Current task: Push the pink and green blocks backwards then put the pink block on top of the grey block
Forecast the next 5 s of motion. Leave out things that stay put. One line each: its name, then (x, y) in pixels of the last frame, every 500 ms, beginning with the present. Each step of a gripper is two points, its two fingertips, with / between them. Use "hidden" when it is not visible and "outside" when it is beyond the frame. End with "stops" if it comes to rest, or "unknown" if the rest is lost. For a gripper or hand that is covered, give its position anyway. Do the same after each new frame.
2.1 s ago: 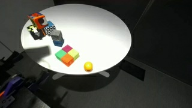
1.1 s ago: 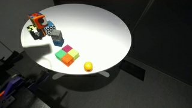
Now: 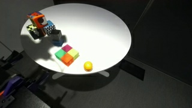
gripper: outside outside outside (43, 2)/outside (43, 2)/outside (44, 11)/outside (51, 24)/(38, 13) (56, 37)/(45, 25) (60, 48)/(49, 38) (62, 56)/(51, 47) (63, 63)/(52, 54)

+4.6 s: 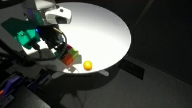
pink block: (67, 49) (67, 49) (67, 49) (67, 49) (67, 49) (67, 49) (67, 49) (67, 48) (69, 47) (71, 45) (73, 43)
gripper: (62, 58)/(51, 48) (64, 64)/(52, 55) (64, 64)/(51, 56) (63, 64)/(51, 56) (62, 64)/(49, 57) (62, 66)/(50, 58) (63, 66)/(52, 59) (65, 65)/(53, 58) (67, 62)/(56, 56) (71, 58)/(60, 52) (74, 55)/(63, 50)

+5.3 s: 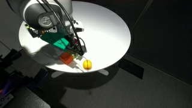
pink block: (75, 41) (77, 39) stops
green block: (69, 46) (71, 44) (72, 42) stops
gripper: (75, 54)/(65, 49) (78, 51)/(67, 46) (79, 50)/(69, 45) (80, 49)/(69, 44) (78, 48)/(68, 43) (78, 45)/(67, 40) (77, 41)/(67, 35) (78, 37)/(69, 30) (81, 38)/(71, 31) (82, 38)/(73, 32) (82, 38)/(73, 33)

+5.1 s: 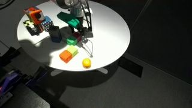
pink block: (77, 38) (77, 38) (77, 36) (75, 32) (71, 29) (64, 25) (58, 24) (56, 25) (56, 25) (55, 24) (54, 24)
gripper: (82, 39)/(73, 33) (80, 39)/(75, 36) (80, 37)/(75, 34) (79, 33)/(73, 30) (75, 29)/(69, 27) (69, 26)/(61, 24) (64, 26)/(55, 24) (62, 26)/(52, 25) (62, 26)/(52, 25) (61, 26)/(51, 25) (59, 24)/(50, 23)

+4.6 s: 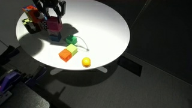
pink block: (55, 24) (53, 24) (52, 23) (51, 23) stops
gripper: (61, 25)/(51, 24) (59, 24)/(50, 23) (58, 24)/(49, 24) (57, 25)/(48, 24) (56, 24)/(47, 24) (56, 24)/(47, 23) (56, 24)/(47, 23) (56, 25)/(47, 24) (57, 24)/(45, 23) (58, 23)/(43, 22) (57, 22)/(42, 20)

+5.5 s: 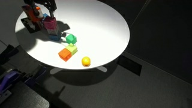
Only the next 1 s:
gripper: (53, 21)/(38, 17) (48, 20)/(34, 15) (40, 21)/(26, 14)

